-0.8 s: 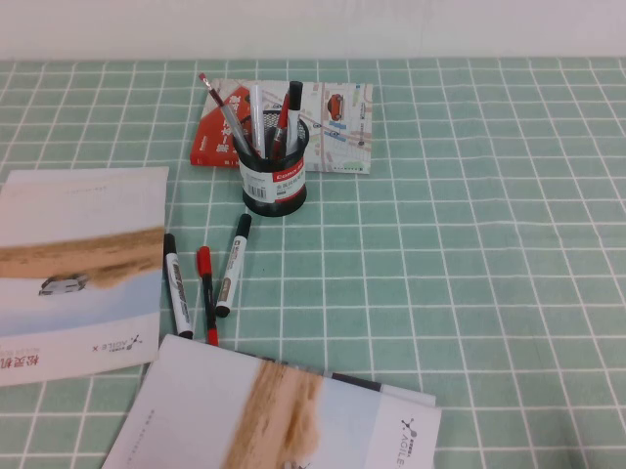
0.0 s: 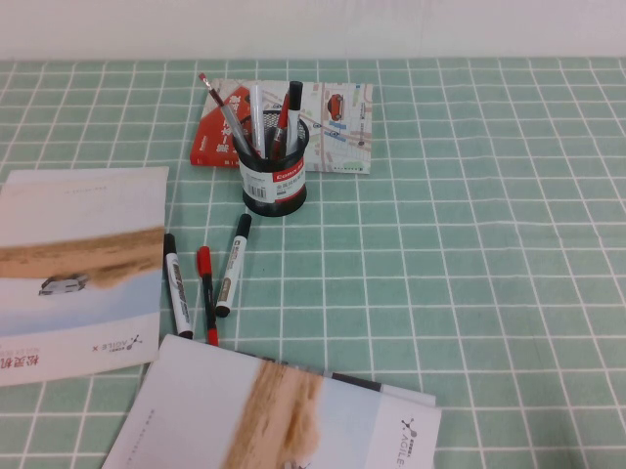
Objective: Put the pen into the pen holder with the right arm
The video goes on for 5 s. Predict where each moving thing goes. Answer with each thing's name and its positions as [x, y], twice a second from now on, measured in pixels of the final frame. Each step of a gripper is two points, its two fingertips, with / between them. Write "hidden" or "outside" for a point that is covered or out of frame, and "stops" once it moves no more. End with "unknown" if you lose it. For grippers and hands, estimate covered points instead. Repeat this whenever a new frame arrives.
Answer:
white marker with black cap: [234, 265] [234, 265] [234, 265] [234, 265] [234, 265] [234, 265] [235, 265] [247, 266] [250, 274] [266, 187] [272, 114]
robot's right gripper: outside outside outside [606, 345]/[606, 345] [405, 282]/[405, 282] [244, 252]/[271, 250] [221, 258]/[250, 254] [242, 268]/[256, 265] [244, 273]/[256, 268] [265, 222]/[278, 218] [259, 101]/[272, 96]

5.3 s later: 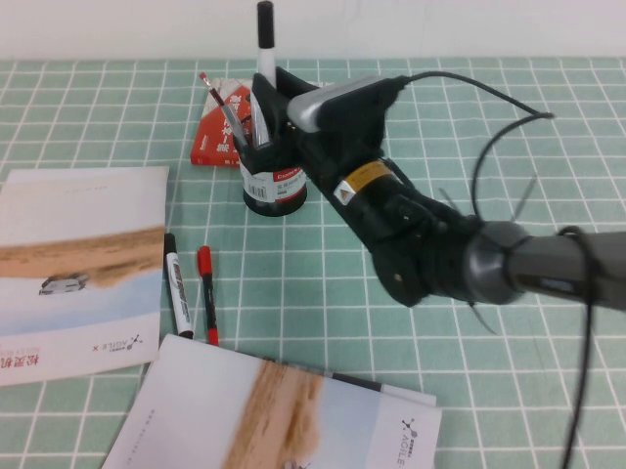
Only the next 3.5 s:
white marker with black cap: [268, 83] [262, 102] [259, 128] [257, 144] stops
robot's right gripper: [260, 83]/[272, 79] [254, 102]/[266, 98] [250, 126]/[276, 118] [268, 112]/[270, 111] [430, 219]/[430, 219] [541, 350]/[541, 350] outside outside

